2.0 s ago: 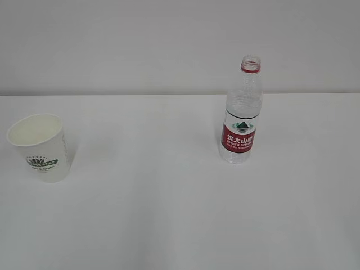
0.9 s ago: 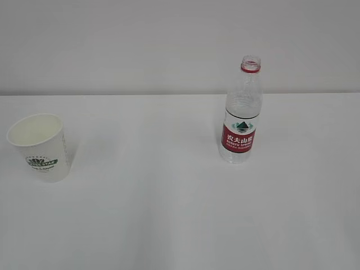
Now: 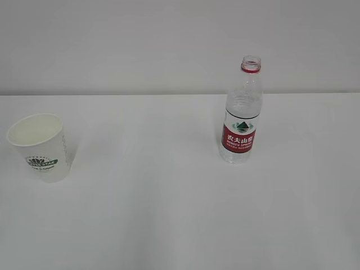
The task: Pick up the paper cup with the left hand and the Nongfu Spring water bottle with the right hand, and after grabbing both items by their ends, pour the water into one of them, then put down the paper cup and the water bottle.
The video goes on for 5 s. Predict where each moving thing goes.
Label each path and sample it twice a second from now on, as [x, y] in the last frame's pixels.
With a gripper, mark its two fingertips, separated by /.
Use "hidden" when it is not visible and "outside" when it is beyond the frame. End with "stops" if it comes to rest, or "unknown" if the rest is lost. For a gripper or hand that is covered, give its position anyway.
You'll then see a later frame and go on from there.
robot's right gripper: outside outside outside outside outside outside outside outside outside outside [328, 77]/outside

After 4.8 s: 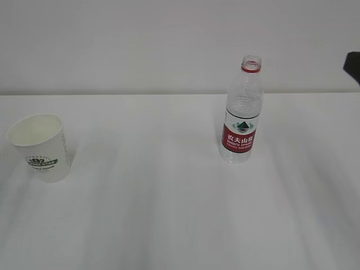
robot's left gripper: outside outside outside/[5, 115] outside/[16, 140] [18, 155]/[34, 158] [23, 177]/[39, 180] [19, 176]/[38, 179] stops
robot's right gripper: [348, 65]/outside [329, 80]/outside [309, 108]/[344, 104] [285, 129]/[317, 125] [276, 137]/[306, 133] [275, 136]/[304, 129] [268, 140]/[297, 133] [248, 145]/[277, 137] [245, 138]/[271, 131] [236, 139]/[260, 131] [228, 136]/[252, 127]

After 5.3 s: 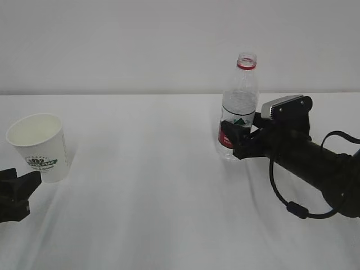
clear water bottle with red label: [238, 110] [232, 106] [230, 106] [230, 106] [230, 106] [231, 106] [233, 106] [245, 106] [259, 107] [276, 109] [283, 115]
robot's left gripper: [17, 175]/[37, 177] [17, 175]/[37, 177] [16, 175]/[37, 177] [16, 175]/[37, 177] [16, 175]/[37, 177] [16, 175]/[37, 177] [16, 175]/[37, 177] [17, 175]/[37, 177] [17, 175]/[37, 177] [16, 175]/[39, 177] [18, 163]/[49, 167]
robot's right gripper: [225, 127]/[248, 119] [220, 119]/[242, 110] [215, 134]/[239, 123] [212, 125]/[236, 115] [213, 122]/[234, 114] [215, 121]/[233, 114] [215, 121]/[233, 114] [220, 121]/[239, 114] [242, 121]/[263, 113] [259, 132]/[282, 124] [266, 143]/[290, 134]

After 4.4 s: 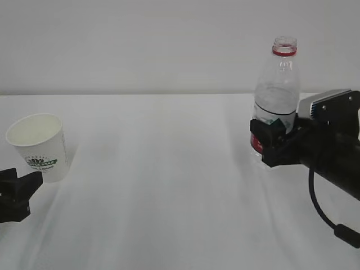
white paper cup: [43, 148] [43, 148] [43, 148] [43, 148] [44, 147] [46, 144] [51, 138] [54, 135] [55, 133] [59, 129] [67, 121]
clear water bottle with red label: [274, 107] [281, 114] [287, 120] [289, 121] stops
robot's left gripper: [17, 175]/[38, 177] [13, 169]/[45, 172] [18, 162]/[50, 165] [13, 167]/[48, 168] [25, 164]/[59, 165] [35, 156]/[67, 157] [41, 144]/[73, 145] [45, 147]/[76, 148] [46, 142]/[77, 143] [49, 132]/[78, 133] [52, 132]/[77, 133]
robot's right gripper: [254, 124]/[276, 116] [266, 144]/[290, 135] stops

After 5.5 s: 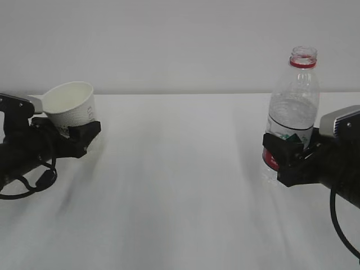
white paper cup: [75, 114] [101, 128] [129, 142] [163, 143] [181, 155] [205, 168] [223, 174] [230, 177] [232, 181] [234, 183] [237, 187]
clear water bottle with red label: [291, 119] [297, 122] [305, 120] [317, 115] [329, 114] [344, 114] [348, 115] [347, 117] [345, 120] [343, 121] [340, 122]
robot's left gripper: [74, 121]/[96, 126] [99, 135]/[116, 142] [131, 145]/[146, 158] [169, 145]/[184, 162] [186, 157]/[201, 178] [208, 173]/[222, 199] [230, 173]/[245, 202] [232, 177]/[247, 207] [234, 181]/[248, 211] [235, 181]/[248, 212] [240, 186]/[254, 220]
robot's right gripper: [267, 141]/[291, 132] [269, 144]/[294, 136] [282, 143]/[307, 134] [292, 139]/[320, 129] [303, 139]/[332, 128] [321, 138]/[351, 127] [323, 142]/[353, 128] [323, 143]/[353, 126] [323, 145]/[352, 124] [324, 146]/[352, 123] [325, 148]/[351, 121]

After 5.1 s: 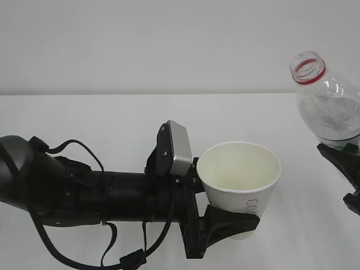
white paper cup: [238, 188] [239, 191] [240, 195] [240, 195] [240, 195] [240, 195] [241, 197] [241, 200] [242, 202] [242, 204] [242, 206]
clear water bottle with red label: [340, 123] [339, 124] [337, 126] [336, 121] [335, 123] [333, 121] [331, 120] [330, 119] stops
robot's left gripper: [240, 187]/[254, 219] [240, 188]/[254, 221] [242, 193]/[254, 228] [242, 193]/[254, 228] [242, 193]/[254, 228] [242, 194]/[254, 228] [243, 198]/[254, 233] [243, 199]/[254, 235] [243, 199]/[255, 235] [243, 200]/[255, 235] [244, 206]/[255, 242]
robot's right gripper: [325, 148]/[351, 121] [326, 149]/[350, 120] [327, 150]/[349, 119] [326, 141]/[349, 110] [327, 142]/[348, 108] [328, 136]/[347, 102] [330, 132]/[347, 97] [331, 130]/[347, 94] [333, 129]/[348, 93] [334, 124]/[349, 88] [335, 124]/[349, 88]

